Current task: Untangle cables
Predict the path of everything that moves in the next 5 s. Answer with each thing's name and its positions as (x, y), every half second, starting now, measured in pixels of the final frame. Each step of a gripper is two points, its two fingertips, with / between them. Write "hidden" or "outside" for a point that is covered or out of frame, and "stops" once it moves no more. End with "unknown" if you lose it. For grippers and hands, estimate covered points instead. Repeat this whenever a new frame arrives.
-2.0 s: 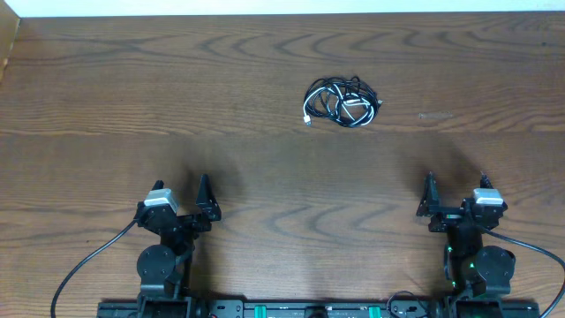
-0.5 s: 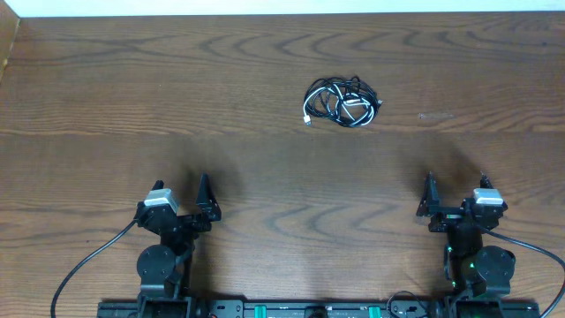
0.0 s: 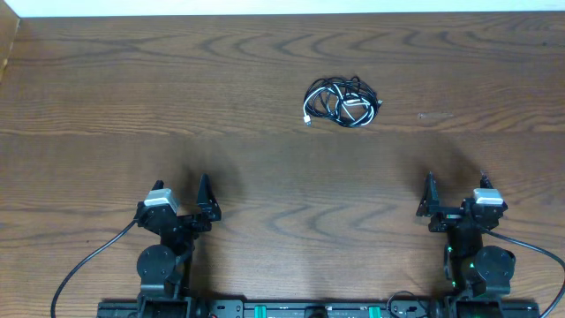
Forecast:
robot's left gripper: (162, 181)/(205, 176) (162, 181)/(205, 176) (162, 181)/(205, 176) (162, 181)/(205, 176) (160, 181)/(204, 176) (158, 163)/(203, 158) (164, 147)/(208, 143) (171, 136)/(215, 134) (179, 122)/(222, 123) (216, 100)/(256, 110) (248, 89)/(285, 105)

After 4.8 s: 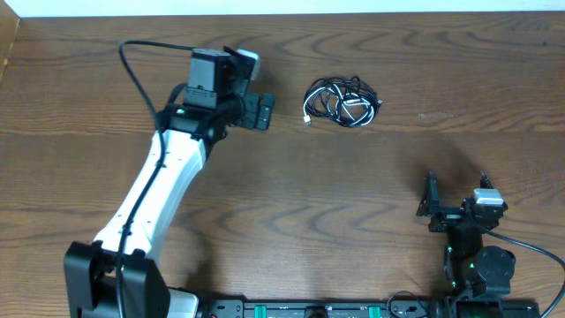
black cable: (343, 100) (343, 100) (343, 100) (343, 100) (343, 100) (343, 100) (343, 100) (343, 100) (345, 100) (346, 99) (313, 67)
white cable: (341, 105) (341, 105) (341, 105) (341, 105) (341, 105) (341, 105) (341, 105) (341, 105) (343, 105) (343, 104) (307, 69)
robot's left gripper: (236, 89)/(275, 103) (249, 86)/(286, 102) (250, 87)/(287, 104) (262, 83)/(299, 103) (275, 88)/(309, 108) (294, 62)/(328, 86) (297, 70)/(327, 95) (300, 85)/(326, 109) (310, 96)/(315, 101) (313, 89)/(315, 90) (314, 44)/(315, 45)

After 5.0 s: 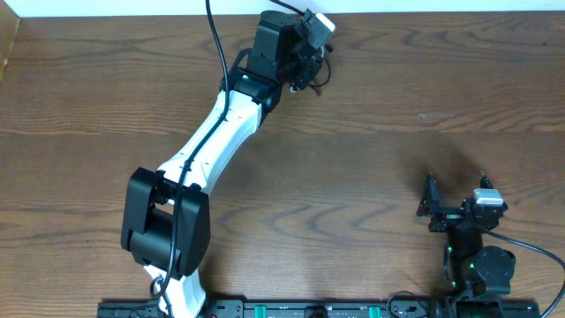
black cable: (313, 67) (315, 67) (317, 67) (320, 67) (325, 67) (334, 73) (344, 79) (349, 80) (351, 81) (356, 83) (374, 50)
white cable: (307, 69) (310, 69) (312, 69) (314, 69) (321, 73) (330, 80) (339, 86) (344, 88) (347, 90) (347, 93) (366, 58)
robot's left gripper: (314, 44)/(315, 45) (311, 39)/(312, 41) (311, 37)/(313, 38) (311, 37)/(313, 38) (314, 39)/(316, 39) (325, 49)/(326, 50) (344, 57)/(345, 58) (348, 59)/(349, 60) (350, 60)/(352, 61) (312, 45)/(346, 63) (310, 46)/(341, 62)
robot's right gripper: (430, 175)/(479, 177) (432, 173)/(482, 176) (425, 173)/(476, 169) (405, 157)/(453, 137) (361, 144)/(387, 114) (347, 135)/(366, 99) (342, 129)/(364, 100) (328, 120)/(347, 95) (338, 105)/(338, 105) (340, 98)/(340, 98) (368, 56)/(368, 56)

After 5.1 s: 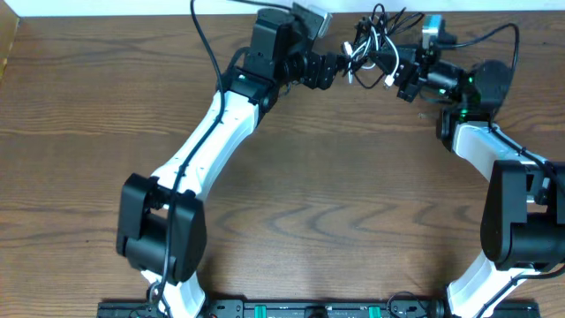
black cable: (378, 42) (388, 32) (390, 26) (375, 33) (366, 34) (357, 36) (348, 37) (340, 40) (334, 46) (324, 55) (307, 67)
white cable: (371, 49) (381, 37) (389, 29) (375, 32) (368, 31) (357, 33) (346, 35) (336, 37) (313, 45) (299, 49) (297, 48)
robot's left gripper: (314, 40)/(344, 57) (292, 22)/(324, 43) (296, 26)/(327, 48) (313, 36)/(339, 67) (320, 28)/(344, 60) (329, 39)/(334, 45) (325, 31)/(327, 32) (300, 19)/(301, 20) (280, 24)/(281, 25) (255, 32)/(257, 32) (253, 29)/(254, 29)
robot's right gripper: (370, 54)/(370, 54) (381, 40)/(381, 40) (393, 22)/(393, 22) (379, 23)/(379, 23) (370, 25)/(370, 25) (370, 25)/(370, 25) (366, 27)/(366, 27) (364, 36)/(364, 36) (397, 56)/(397, 56) (400, 56)/(403, 58) (391, 41)/(408, 46)

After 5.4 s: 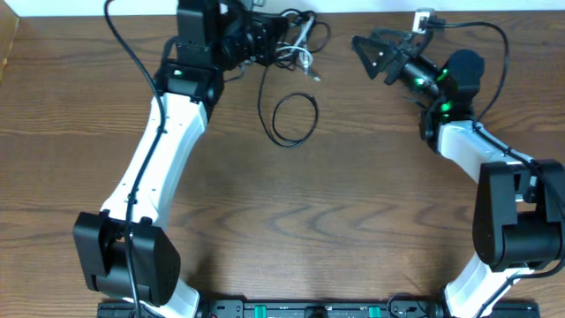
black cable: (293, 78) (324, 78) (335, 78) (334, 75) (317, 69) (298, 72) (275, 90) (269, 95) (292, 91) (326, 91) (357, 90)
white cable: (296, 48) (347, 44) (351, 49) (334, 49) (310, 48) (296, 58) (269, 79) (263, 83) (295, 78) (338, 78) (371, 76)
robot's left gripper: (286, 19)/(287, 19) (338, 18)/(339, 20) (356, 22)/(358, 24) (289, 29)/(291, 29) (227, 47)/(229, 47) (199, 63)/(201, 63) (185, 63)/(187, 63) (214, 36)/(216, 36) (291, 5)/(292, 6) (347, 4)/(348, 5) (368, 21)/(369, 23)
robot's right gripper: (353, 41)/(369, 32) (338, 45)/(352, 34) (346, 37)/(346, 37) (374, 40)/(374, 40) (375, 45)/(375, 45) (381, 54)/(381, 54) (411, 70)/(411, 70) (407, 46)/(409, 51) (361, 47)/(374, 40) (340, 41)/(359, 35) (361, 50)/(388, 65)

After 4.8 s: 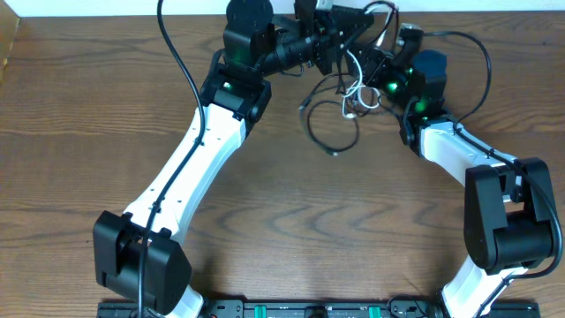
black cable: (346, 90) (348, 85) (313, 77) (270, 73) (242, 77) (234, 80) (230, 81) (227, 82) (231, 85) (246, 88) (260, 89)
white cable: (364, 78) (342, 75) (298, 69) (264, 68) (246, 75) (240, 75) (236, 76) (218, 84) (210, 92) (237, 92) (264, 92)
robot's left gripper: (371, 15)/(372, 17) (314, 2)/(315, 3) outside outside outside outside outside outside (132, 5)/(133, 5) (219, 1)/(220, 1) outside
robot's right gripper: (347, 44)/(372, 53) (385, 58)/(412, 77) (393, 62)/(419, 83) (396, 63)/(422, 84) (398, 66)/(424, 87) (402, 66)/(429, 90) (384, 56)/(411, 73) (350, 71)/(367, 54) (347, 66)/(363, 43) (299, 82)/(317, 52) (283, 81)/(305, 54)

